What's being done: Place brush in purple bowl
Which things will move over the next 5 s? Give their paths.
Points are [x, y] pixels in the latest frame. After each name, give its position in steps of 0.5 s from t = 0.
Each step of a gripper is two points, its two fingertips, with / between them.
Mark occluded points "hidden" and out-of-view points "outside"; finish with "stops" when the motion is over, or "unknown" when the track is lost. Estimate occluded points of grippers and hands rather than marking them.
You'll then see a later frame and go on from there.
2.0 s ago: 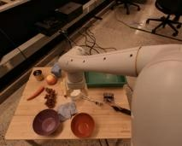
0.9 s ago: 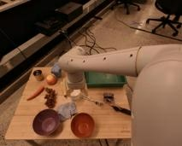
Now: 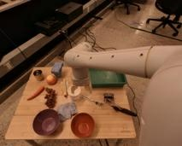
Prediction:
robot's right gripper: [73, 91]/[91, 91] [91, 87]/[107, 86] [102, 84]/[117, 82] [108, 93]/[123, 92] [109, 92]/[124, 92] [105, 87]/[118, 86] [100, 87]/[111, 83] [95, 90]/[106, 84] [97, 95]/[110, 90] [98, 96]/[111, 92] [101, 101]/[112, 93]

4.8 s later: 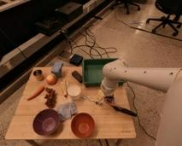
black-handled brush: [118, 106] [118, 106] [118, 106] [118, 106] [118, 106] [118, 106] [118, 105] [115, 101] [98, 92] [80, 88] [64, 99]
robot's right gripper: [98, 99]/[110, 92] [105, 102]/[116, 94] [109, 105]/[120, 97] [111, 106]/[121, 98] [109, 108]/[118, 100] [111, 107]/[116, 103] [111, 105]/[112, 104] [110, 97]/[111, 97] [95, 89]/[96, 88] [74, 89]/[75, 88] [59, 102]/[59, 101]

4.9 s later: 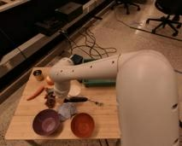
black-handled brush: [65, 98] [58, 104] [51, 109] [51, 111] [52, 112] [53, 113] [53, 113] [53, 114] [53, 115] [54, 116] [54, 116]
robot's right gripper: [61, 100]/[61, 99] [50, 110]/[50, 108] [48, 113]/[48, 112] [48, 116]/[48, 115] [50, 117]/[50, 115] [50, 118]/[51, 115] [51, 120]/[51, 114] [51, 120]/[51, 114] [51, 121]/[51, 115] [52, 122]/[52, 117] [51, 126]/[52, 114]

